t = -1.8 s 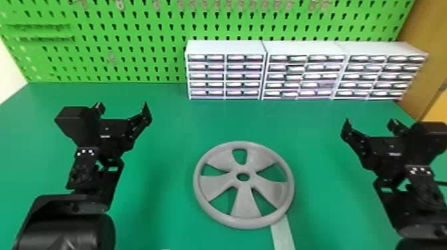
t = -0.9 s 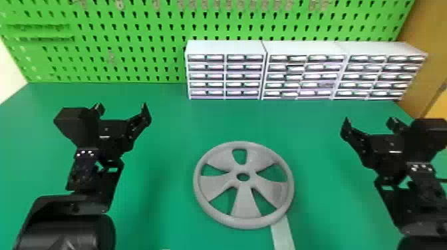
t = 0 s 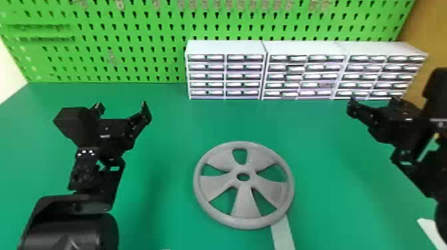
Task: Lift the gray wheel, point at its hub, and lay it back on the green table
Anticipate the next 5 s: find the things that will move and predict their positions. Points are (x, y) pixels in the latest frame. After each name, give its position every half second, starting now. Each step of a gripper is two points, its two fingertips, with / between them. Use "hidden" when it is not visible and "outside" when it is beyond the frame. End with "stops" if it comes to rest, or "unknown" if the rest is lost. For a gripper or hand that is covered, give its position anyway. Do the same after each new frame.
robot's left gripper: (106, 103)/(146, 101) (109, 101)/(149, 99) (111, 100)/(151, 99) (112, 99)/(151, 98) (113, 99)/(152, 98) stops
robot's right gripper: (353, 97)/(390, 98) (349, 103)/(384, 104) (337, 127)/(370, 127) (327, 131)/(357, 131) (320, 127)/(350, 126) (307, 143)/(334, 142) (292, 153)/(318, 151) (284, 160)/(309, 157) (278, 167)/(302, 164) (274, 173)/(298, 170) (277, 174)/(294, 171)

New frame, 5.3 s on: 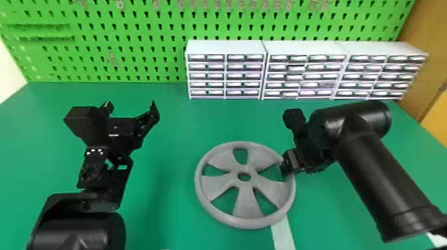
gray spoked wheel: (245, 184) (245, 183) (240, 177) (238, 152) (240, 125) (242, 104) (252, 89) (257, 88) (259, 87) (259, 84) (262, 84)
robot's left gripper: (115, 101)/(154, 101) (114, 101)/(154, 101) (114, 102)/(154, 101) (114, 102)/(153, 101) (112, 103)/(152, 102) (112, 103)/(151, 102) (114, 104)/(153, 103) (120, 107)/(159, 107) (145, 111)/(178, 112) (182, 109)/(191, 110) (193, 108)/(193, 108)
robot's right gripper: (284, 172)/(290, 171) (283, 172)/(287, 171) (279, 166)/(282, 165) (279, 143)/(282, 143) (282, 119)/(285, 119) (289, 98)/(293, 98) (303, 80)/(307, 80) (312, 81)/(316, 81) (314, 79)/(318, 79) (313, 75)/(317, 75) (315, 76)/(319, 75)

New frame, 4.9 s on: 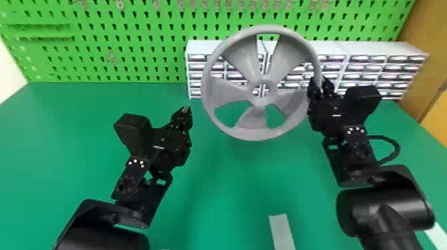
gray spoked wheel: (262, 84) (264, 84) (265, 81) (260, 78) (251, 78) (246, 80) (240, 82) (239, 84) stops
robot's left gripper: (191, 108)/(192, 108) (203, 110)/(203, 110) (212, 95)/(213, 95) (221, 94)/(222, 94) (239, 97)/(239, 97) (249, 98)/(249, 98) (248, 95)/(248, 96) (240, 94)/(241, 94) stops
robot's right gripper: (315, 75)/(319, 75) (317, 76)/(321, 75) (318, 72)/(322, 71) (312, 68)/(316, 67) (302, 68)/(306, 68) (296, 70)/(300, 70) (291, 73)/(295, 72) (287, 74)/(290, 73) stops

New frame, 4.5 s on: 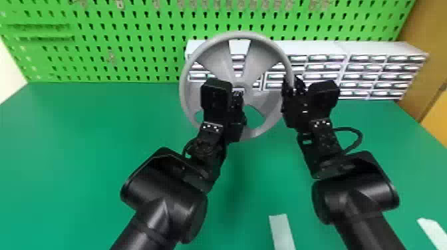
gray spoked wheel: (237, 87) (237, 87) (237, 87) (238, 86) (244, 84) (250, 84) (252, 86) (253, 88) (253, 86) (252, 77) (253, 82)
robot's left gripper: (240, 94)/(241, 94) (241, 93)/(241, 93) (240, 94)/(241, 94) (240, 92)/(240, 92) (227, 85)/(227, 85) (190, 85)/(190, 85) (164, 95)/(165, 95) (160, 99)/(161, 99) stops
robot's right gripper: (288, 75)/(292, 75) (288, 76)/(292, 76) (288, 76)/(292, 75) (289, 76)/(293, 75) (295, 75)/(299, 75) (302, 75)/(306, 74) (304, 79)/(308, 79) (306, 82)/(310, 81) (305, 79)/(309, 79) (304, 68)/(308, 67) (306, 77)/(310, 77)

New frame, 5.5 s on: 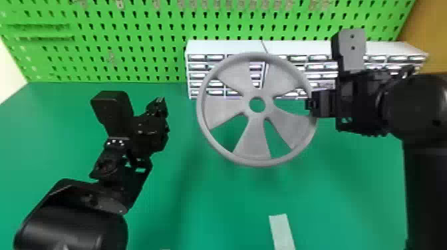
gray spoked wheel: (256, 108) (262, 104) (263, 107) (262, 121) (257, 145) (257, 161) (256, 174) (255, 185) (254, 189) stops
robot's right gripper: (308, 102)/(312, 102) (313, 99)/(317, 99) (313, 103)/(317, 103) (309, 118)/(313, 118) (302, 139)/(306, 139) (301, 154)/(304, 154) (299, 168)/(302, 168) (297, 178)/(300, 178) (296, 182)/(300, 182) (296, 184)/(299, 184) (287, 184)/(307, 183)

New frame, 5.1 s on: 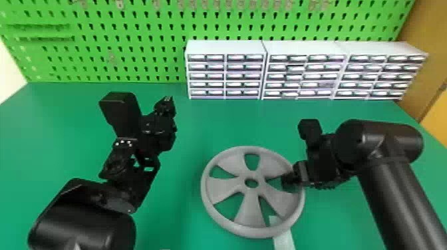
robot's left gripper: (173, 98)/(174, 98) (173, 98)/(174, 98) (173, 98)/(174, 98) (172, 100)/(172, 100) (169, 100)/(169, 100) (167, 101)/(167, 101) (168, 101)/(168, 101) (167, 102)/(169, 102) (152, 107)/(180, 106) (144, 112)/(185, 112) (140, 105)/(182, 105)
robot's right gripper: (285, 183)/(309, 182) (283, 183)/(312, 182) (287, 157)/(316, 158) (292, 120)/(321, 124) (324, 100)/(358, 103) (347, 104)/(385, 107) (344, 109)/(383, 112) (343, 109)/(381, 111) (339, 110)/(377, 112) (338, 112)/(375, 113) (336, 104)/(374, 105)

